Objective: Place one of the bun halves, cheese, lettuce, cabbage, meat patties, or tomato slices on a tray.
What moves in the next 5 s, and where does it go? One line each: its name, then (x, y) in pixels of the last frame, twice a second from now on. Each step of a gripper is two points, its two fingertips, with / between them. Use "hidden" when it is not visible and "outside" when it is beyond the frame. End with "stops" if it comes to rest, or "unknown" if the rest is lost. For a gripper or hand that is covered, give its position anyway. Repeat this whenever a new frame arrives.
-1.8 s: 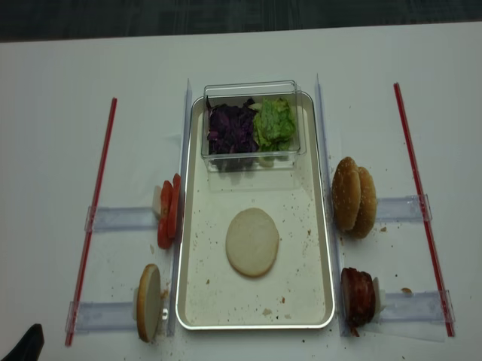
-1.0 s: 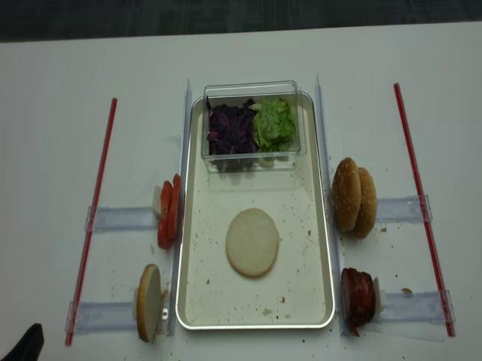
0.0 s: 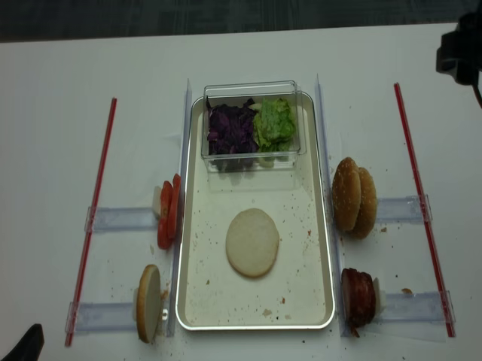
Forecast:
right gripper: (459, 83)/(480, 84) (418, 86)/(449, 86) (378, 89)/(416, 88) (372, 91)/(409, 87) (316, 84)/(351, 70) (271, 117)/(303, 97) (262, 126)/(294, 104) (260, 126)/(290, 106) (258, 126)/(285, 108) (260, 129)/(286, 113) (262, 133)/(286, 118)

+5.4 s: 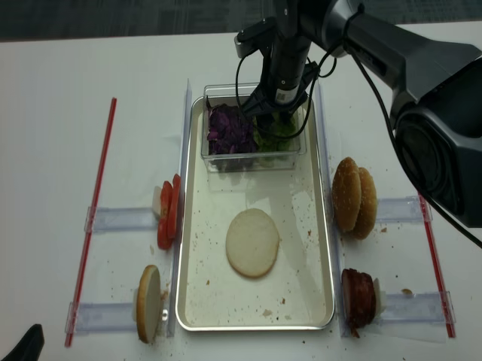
green lettuce leaf: (274, 125) (274, 126) (274, 127) (273, 120) (271, 109) (267, 92) (265, 109) (264, 130) (263, 152) (255, 224) (258, 223)
right gripper: (264, 135)/(286, 121) (267, 136)/(282, 127) (271, 136)/(277, 132) (270, 127)/(274, 124) (268, 111)/(272, 109) (263, 93)/(268, 91) (261, 110)/(266, 107) (259, 131)/(264, 129) (257, 152)/(262, 150) (251, 219)/(256, 217) (253, 218)/(258, 216)

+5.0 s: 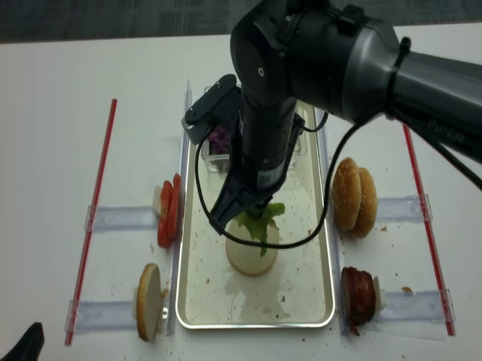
green lettuce leaf: (258, 223) (254, 236) (253, 242) (254, 243) (251, 242) (248, 241) stops
right gripper: (253, 218)/(258, 216) (249, 233)/(255, 231) (249, 241)/(254, 238) (250, 244)/(258, 238) (244, 250)/(267, 227) (236, 250)/(273, 211) (231, 229)/(271, 186) (225, 207)/(268, 162) (231, 178)/(276, 133) (272, 125)/(320, 94) (365, 77)/(418, 61)

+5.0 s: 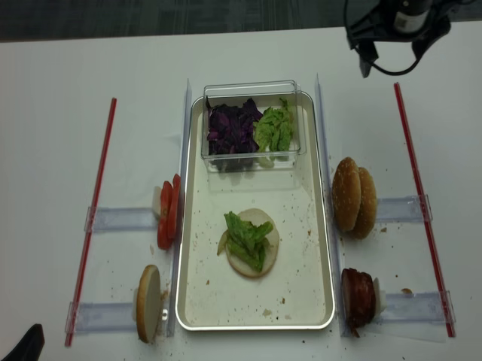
right gripper: (365, 77)/(418, 61) (398, 68)/(452, 61) (420, 67)/(476, 64) (433, 95)/(480, 91) (445, 132)/(480, 129) outside outside outside outside outside outside

